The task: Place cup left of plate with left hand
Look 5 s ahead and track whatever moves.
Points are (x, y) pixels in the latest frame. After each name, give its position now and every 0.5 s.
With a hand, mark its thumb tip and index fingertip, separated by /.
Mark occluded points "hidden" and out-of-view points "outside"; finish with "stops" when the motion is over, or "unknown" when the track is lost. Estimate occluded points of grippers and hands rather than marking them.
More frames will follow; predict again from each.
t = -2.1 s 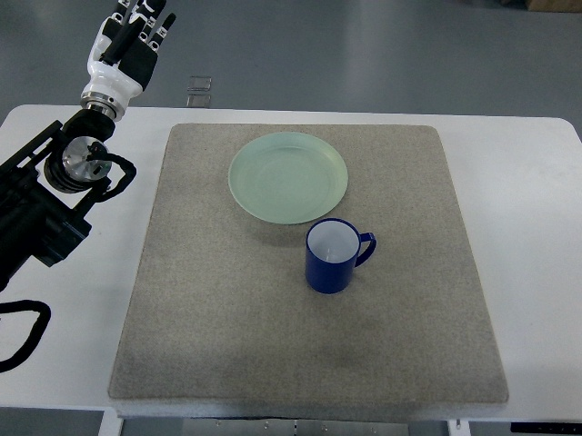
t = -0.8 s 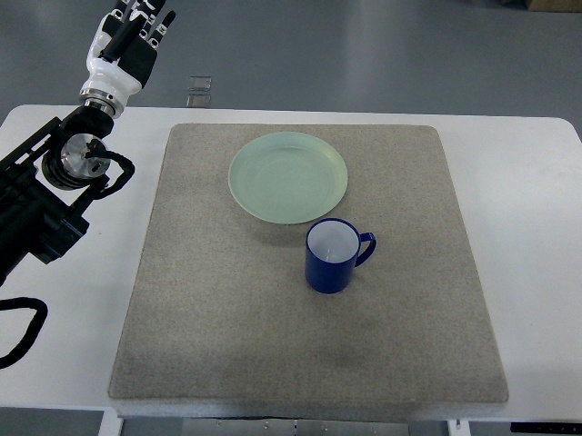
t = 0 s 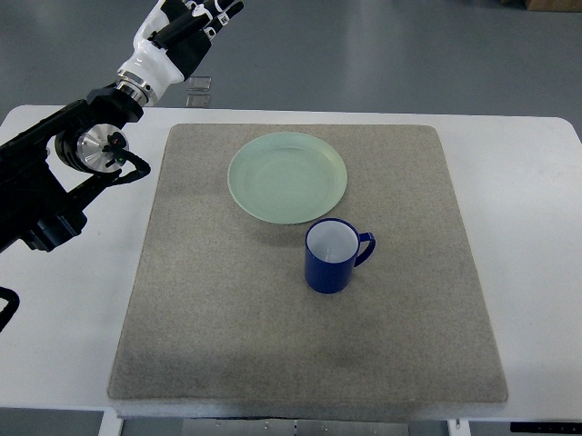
black and white robot hand: (231, 0)/(205, 0) (272, 69)/(269, 13) (269, 184)/(291, 118) (269, 236)/(299, 169) (283, 254)/(312, 190) (300, 267)/(329, 203) (320, 277)/(350, 212) (331, 282)/(363, 217) (334, 282)/(365, 218) (339, 275)/(358, 218) (344, 268)/(351, 218)

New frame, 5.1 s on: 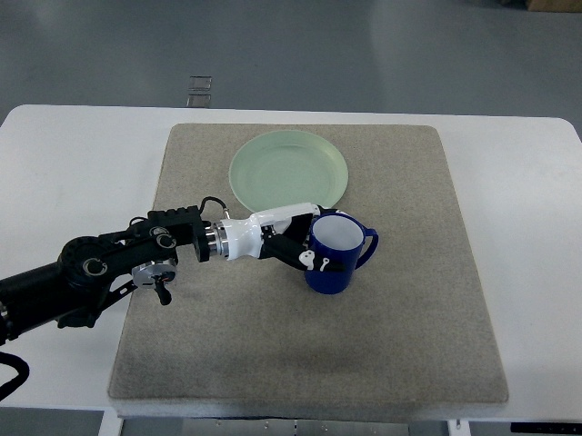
blue mug with white interior: (336, 253) (291, 193) (246, 132) (208, 103) (182, 123) (175, 143) (174, 156) (178, 160) (184, 164) stops
black and white robot hand: (345, 267)/(350, 218) (301, 206)/(303, 155) (257, 146)/(256, 93) (221, 115)/(216, 63) (197, 131)/(187, 86) (189, 148)/(177, 109) (188, 160)/(175, 122) (194, 164)/(184, 124) (199, 166)/(193, 122) (198, 164)/(189, 111) (168, 116)/(152, 57)

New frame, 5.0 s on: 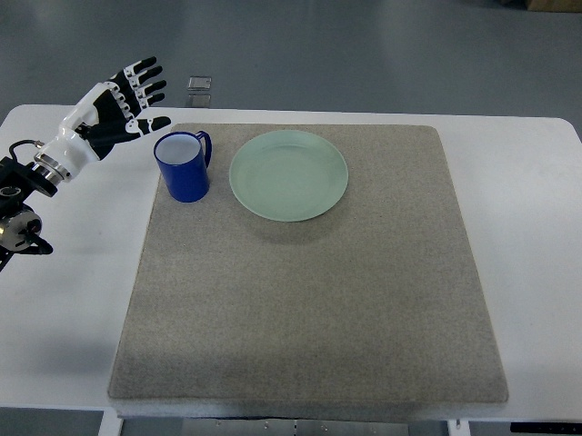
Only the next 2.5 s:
black and white robot hand: (170, 121)/(156, 59) (121, 0)/(77, 0) (130, 0)/(89, 0) (139, 0)/(101, 0) (144, 1)/(121, 0) (145, 1)/(130, 0)

